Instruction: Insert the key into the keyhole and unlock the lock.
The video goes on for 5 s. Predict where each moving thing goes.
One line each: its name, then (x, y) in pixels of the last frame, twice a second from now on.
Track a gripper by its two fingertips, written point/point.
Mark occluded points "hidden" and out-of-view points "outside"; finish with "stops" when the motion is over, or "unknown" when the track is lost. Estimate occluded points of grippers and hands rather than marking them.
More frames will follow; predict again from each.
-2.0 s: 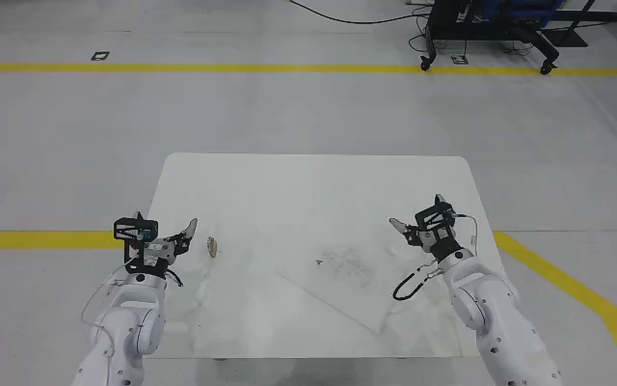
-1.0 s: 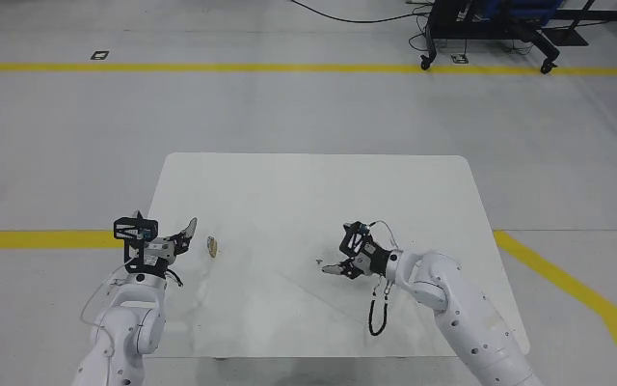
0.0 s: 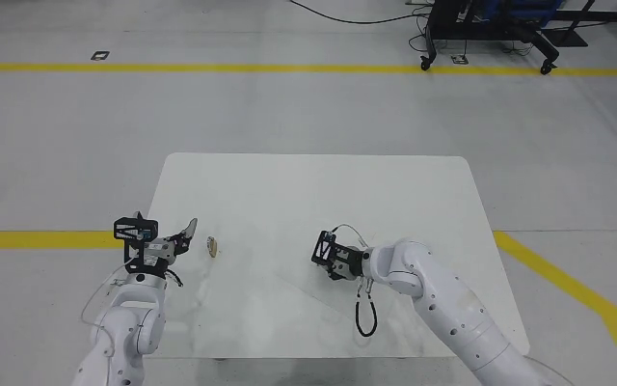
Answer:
small silver key: hidden (324, 259) (324, 259) (324, 259) (324, 259) (324, 259) (319, 251) (314, 246) (300, 247) (293, 239) (289, 239)
robot's left gripper: (140, 215)/(201, 222) (140, 215)/(201, 222) (140, 215)/(201, 222) (251, 201)/(294, 248) (272, 216)/(301, 264) (238, 187)/(284, 226) (208, 190)/(260, 229) (205, 185)/(256, 216) (260, 224)/(254, 228) (276, 234)/(286, 242) (280, 237)/(288, 244)
robot's right gripper: (317, 262)/(317, 262) (320, 257)/(320, 256) (321, 258)/(321, 258) (321, 258)/(321, 258) (321, 258)/(321, 258) (321, 258)/(321, 258) (321, 243)/(321, 243) (318, 247)/(318, 246) (301, 239)/(301, 239) (297, 233)/(297, 233) (288, 236)/(287, 236)

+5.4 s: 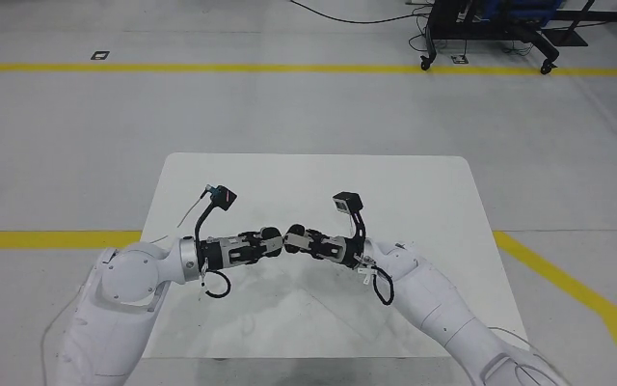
small silver key: (284, 238) (275, 223) (266, 214) (275, 244) (280, 255) (284, 266) (304, 261) (333, 245) (338, 242) stops
robot's left gripper: (285, 240)/(285, 241) (281, 238)/(281, 238) (262, 207)/(262, 207) (277, 253)/(277, 253) (284, 270)/(285, 271) (286, 267)/(286, 268) (287, 268)/(287, 269) (271, 250)/(289, 269) (231, 211)/(262, 233) (178, 223)/(229, 241) (203, 239)/(222, 246)
robot's right gripper: (285, 237)/(284, 237) (288, 240)/(283, 236) (304, 248)/(284, 232) (312, 252)/(297, 244) (300, 263)/(294, 261) (293, 269)/(289, 267) (288, 269)/(288, 269) (327, 249)/(326, 249) (343, 241)/(343, 241) stops

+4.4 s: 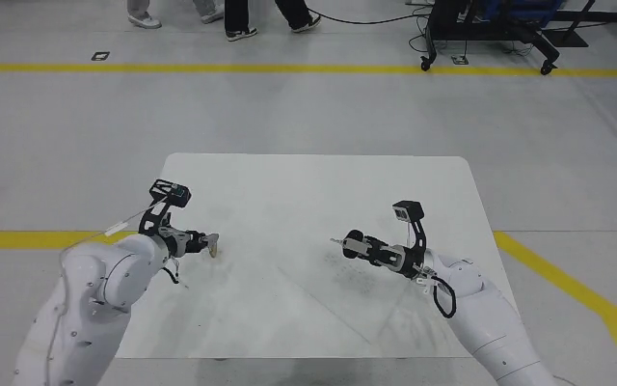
small silver key: (338, 242) (338, 242) (338, 242) (338, 242) (338, 242) (338, 242) (321, 234) (300, 223) (279, 212) stops
brass padlock: (212, 247) hidden hidden hidden hidden (223, 236) (236, 236) (253, 236) (270, 236) (260, 229) (268, 215)
robot's left gripper: (168, 222)/(222, 239) (200, 236)/(226, 246) (212, 247)/(214, 248) (212, 244)/(213, 245) (208, 242)/(222, 246) (210, 239)/(211, 239) (245, 207)/(245, 207) (258, 223)/(259, 223) (273, 233)/(273, 233) (270, 219)/(270, 219) (275, 206)/(275, 206)
robot's right gripper: (343, 241)/(343, 241) (343, 241)/(343, 241) (343, 241)/(343, 241) (343, 241)/(343, 241) (343, 241)/(343, 241) (343, 241)/(343, 241) (343, 241)/(343, 241) (336, 224)/(336, 224) (283, 209)/(283, 209) stops

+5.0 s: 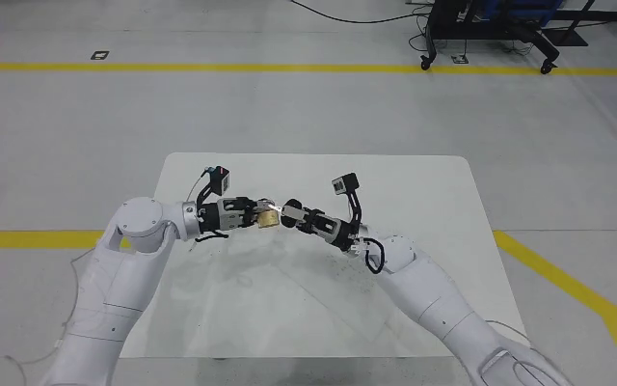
small silver key: (277, 208) (285, 211) (296, 232) (300, 249) (299, 247) (300, 241) stops
brass padlock: (268, 215) (266, 209) (280, 220) (290, 226) stops
robot's left gripper: (275, 206)/(275, 206) (273, 201)/(273, 201) (287, 219)/(287, 219) (294, 224)/(294, 223) (300, 224)/(300, 224) stops
robot's right gripper: (282, 208)/(281, 208) (290, 211)/(290, 211) (302, 228)/(302, 228) (303, 246)/(304, 246) (303, 247)/(303, 246) (301, 241)/(301, 241) (306, 241)/(306, 240) stops

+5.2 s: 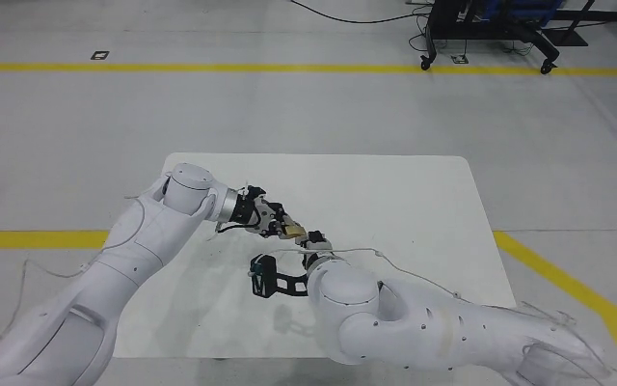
small silver key: (298, 239) (297, 238) (293, 238) (290, 235) (308, 230) (307, 224) (307, 222) (310, 229) (310, 231) (309, 229) (308, 227)
brass padlock: (293, 229) (292, 230) (292, 226) (291, 211) (292, 207) (293, 211) (295, 213) (295, 217) stops
robot's left gripper: (300, 228)/(300, 227) (300, 229)/(300, 229) (300, 229)/(300, 228) (296, 211)/(296, 210) (295, 200)/(295, 200) (300, 209)/(300, 209) (303, 214)/(303, 213) stops
robot's right gripper: (308, 240)/(308, 239) (306, 239)/(306, 238) (303, 237)/(303, 237) (297, 241)/(297, 240) (315, 236)/(316, 235) (315, 230)/(315, 230) (315, 223)/(315, 223) (324, 234)/(324, 233) (318, 235)/(318, 235) (317, 228)/(317, 227) (318, 228)/(318, 228)

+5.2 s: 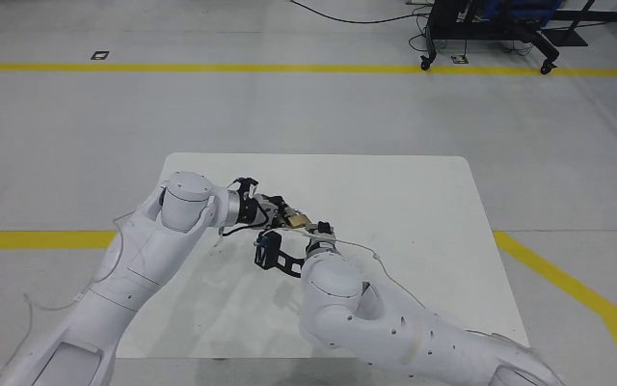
small silver key: (308, 226) (310, 226) (310, 227) hidden (303, 234) (308, 234) (319, 233) hidden hidden hidden (308, 238)
brass padlock: (297, 219) (295, 212) (297, 212) (289, 220) (291, 231) (292, 234) (289, 226) hidden hidden (301, 232) (308, 231)
robot's left gripper: (300, 215)/(301, 214) (298, 207)/(298, 207) (303, 206)/(303, 205) (297, 213)/(297, 212) (303, 229)/(303, 228) (304, 232)/(304, 232) (296, 225)/(296, 224) (299, 230)/(299, 229) (300, 232)/(301, 232) (303, 232)/(304, 231) (308, 231)/(308, 230)
robot's right gripper: (318, 228)/(318, 228) (321, 231)/(321, 230) (315, 232)/(316, 232) (316, 229)/(317, 228) (305, 239)/(305, 239) (306, 237)/(306, 237) (322, 239)/(322, 239) (314, 245)/(314, 245) (313, 242)/(313, 242) (312, 234)/(312, 233) (308, 240)/(308, 240)

